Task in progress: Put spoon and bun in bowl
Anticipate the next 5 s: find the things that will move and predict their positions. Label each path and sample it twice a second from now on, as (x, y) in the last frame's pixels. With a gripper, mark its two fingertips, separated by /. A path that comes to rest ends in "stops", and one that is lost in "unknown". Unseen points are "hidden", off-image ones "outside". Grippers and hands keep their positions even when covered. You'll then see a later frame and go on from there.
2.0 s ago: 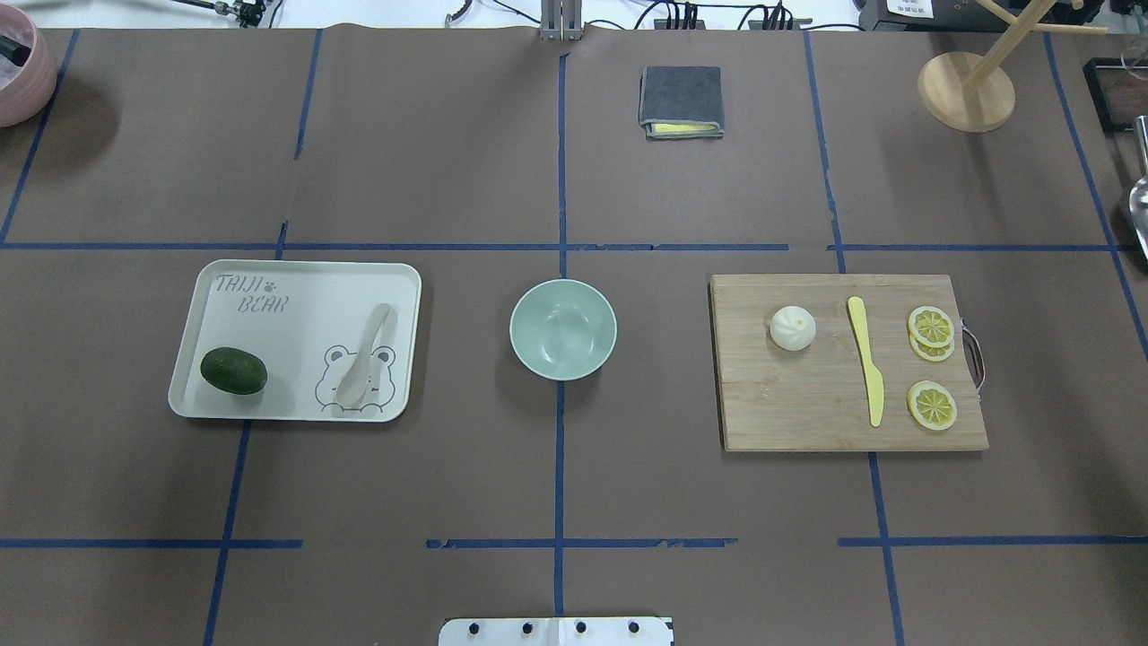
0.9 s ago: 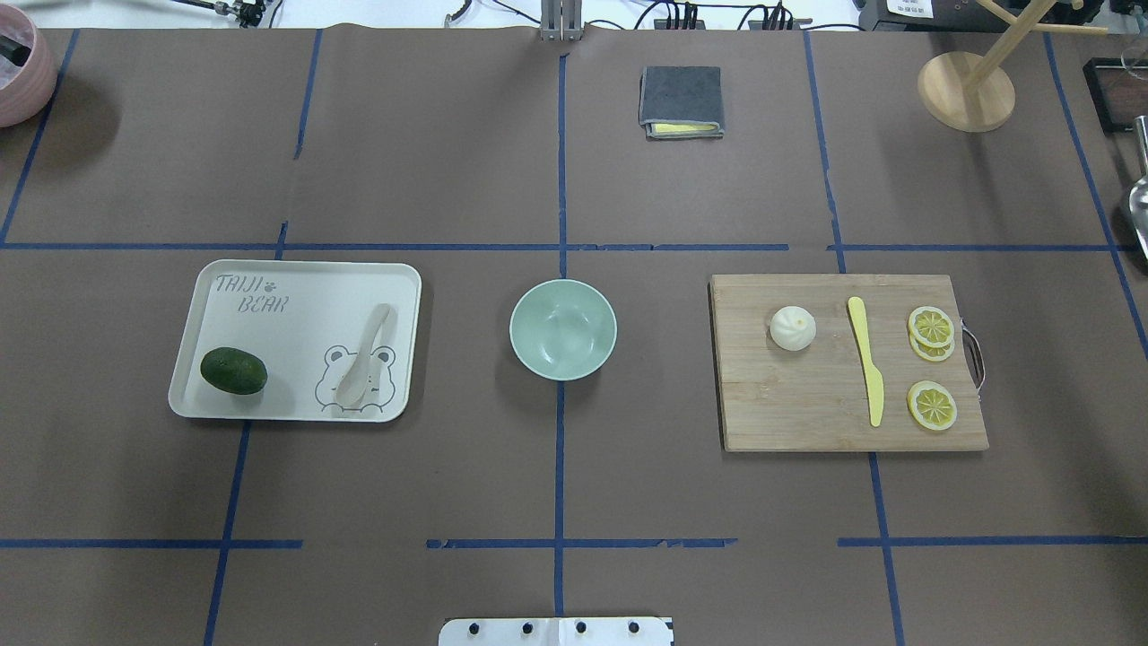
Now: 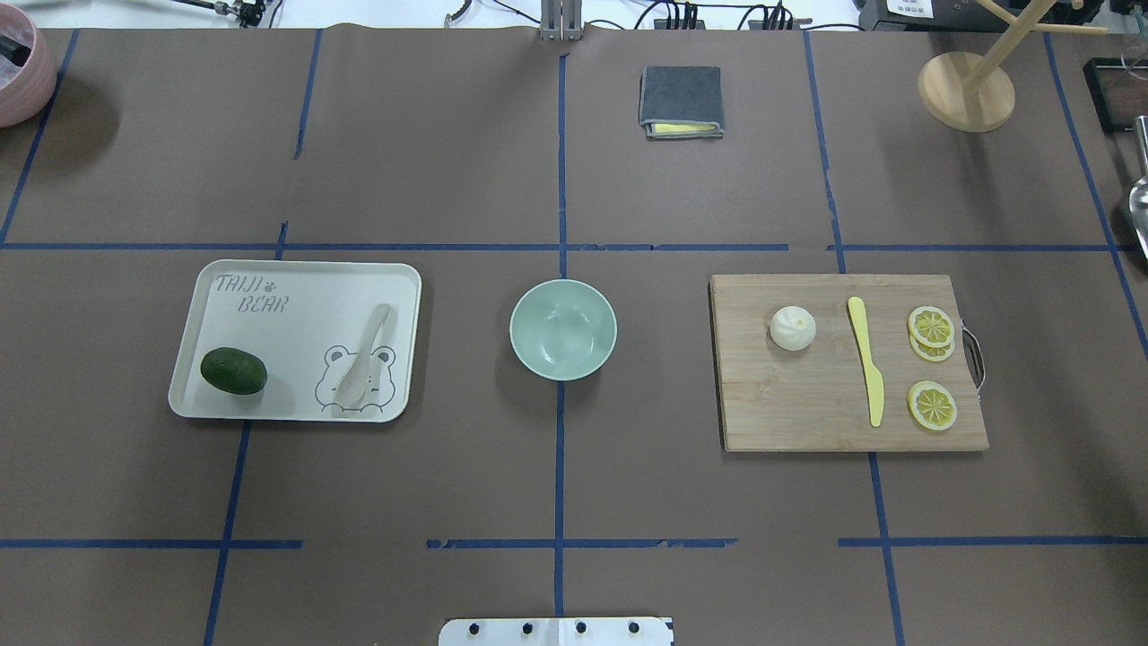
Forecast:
white soup spoon: (362, 359) (362, 359) (362, 359) (362, 359) (362, 359) (390, 348) (464, 318) (540, 288) (561, 304) (567, 316) (567, 316)
robot's left gripper: outside (127, 248)/(181, 257) (302, 284)/(361, 293) (340, 323)/(393, 333) (355, 330)/(391, 338) (386, 326)/(397, 328) (461, 291)/(471, 293) (547, 258)/(558, 260) (568, 275)/(579, 277) (521, 277)/(567, 286) (422, 243)/(477, 255)
robot's right gripper: outside outside outside outside outside outside outside (1144, 314)/outside (1082, 311)/(1136, 301) (896, 296)/(959, 295) (780, 319)/(846, 318)

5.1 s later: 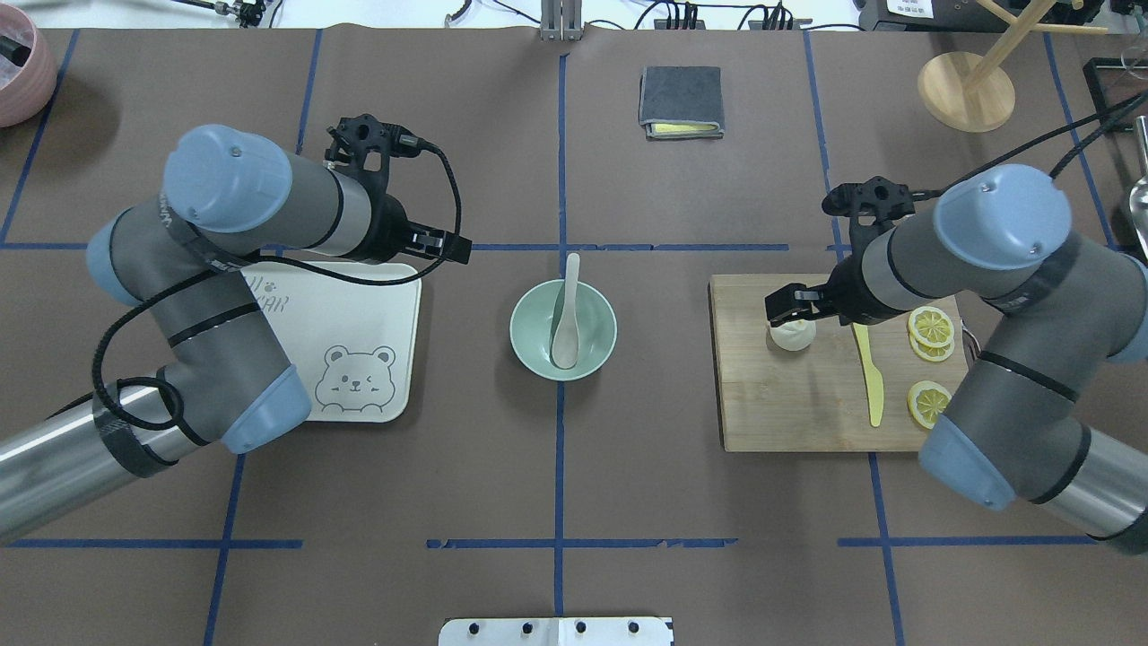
white steamed bun: (791, 328) (791, 328) (790, 329) (735, 331) (603, 332) (563, 338) (573, 344) (583, 346) stops
robot's left gripper: (414, 242)/(468, 254) (381, 232)/(436, 243) (381, 230)/(436, 241) (315, 211)/(371, 222) (117, 204)/(178, 226) (38, 200)/(103, 228) (12, 218)/(81, 246) outside outside outside outside
robot's right gripper: (776, 319)/(840, 317) (761, 317)/(822, 315) (777, 323)/(805, 322) (755, 312)/(763, 312) (602, 308)/(610, 310) (544, 323)/(553, 325) (545, 301)/(606, 318) (705, 265)/(776, 283) (975, 248)/(1050, 248) outside outside

